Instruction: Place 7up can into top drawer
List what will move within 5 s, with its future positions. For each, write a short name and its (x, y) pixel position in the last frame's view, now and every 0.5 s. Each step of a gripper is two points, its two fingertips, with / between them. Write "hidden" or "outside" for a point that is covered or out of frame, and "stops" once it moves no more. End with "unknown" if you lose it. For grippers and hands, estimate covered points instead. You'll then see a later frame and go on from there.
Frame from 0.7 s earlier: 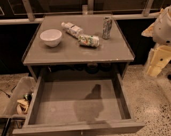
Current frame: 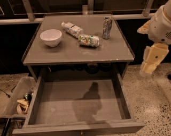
robot gripper: (137, 31)/(144, 75) (124, 21)/(127, 63) (110, 11)/(109, 50) (109, 11)/(108, 50) (101, 14)/(101, 49) (93, 20)/(92, 49) (90, 24)/(88, 50) (89, 28)/(87, 51) (90, 31)/(87, 53) (87, 36)/(86, 50) (88, 36)/(86, 48)

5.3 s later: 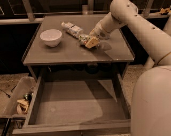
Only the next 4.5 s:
green and white 7up can: (89, 41) (95, 44) (99, 48) (102, 57) (100, 73) (99, 85) (97, 90) stops
robot gripper: (88, 36)/(87, 47) (94, 38)/(93, 50) (99, 41)/(98, 55) (101, 49)/(100, 65) (99, 66)/(98, 81) (98, 79)/(96, 93) (99, 84)/(95, 96) stops

